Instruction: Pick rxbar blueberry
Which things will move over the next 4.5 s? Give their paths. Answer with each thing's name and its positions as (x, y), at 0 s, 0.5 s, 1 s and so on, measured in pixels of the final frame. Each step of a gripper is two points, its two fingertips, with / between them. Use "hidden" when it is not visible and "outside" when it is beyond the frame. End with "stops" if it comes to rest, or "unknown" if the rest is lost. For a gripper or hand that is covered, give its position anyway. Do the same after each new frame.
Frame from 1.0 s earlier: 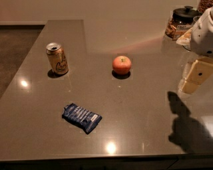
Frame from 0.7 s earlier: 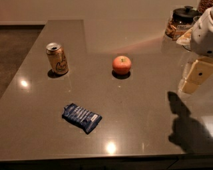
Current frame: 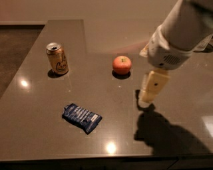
blue RXBAR snack bar: (82, 118) (82, 118) (82, 118) (82, 118) (82, 118) (82, 118) (81, 117) (82, 111) (88, 94) (91, 88)
robot gripper: (143, 105)/(141, 54) (118, 117)/(119, 66) (98, 130)/(102, 80) (87, 137)/(92, 87) (80, 141)/(86, 92) (78, 134)/(84, 102) (78, 127)/(83, 109) (81, 117)/(85, 106) (88, 97)/(91, 89) (91, 90)/(93, 83)

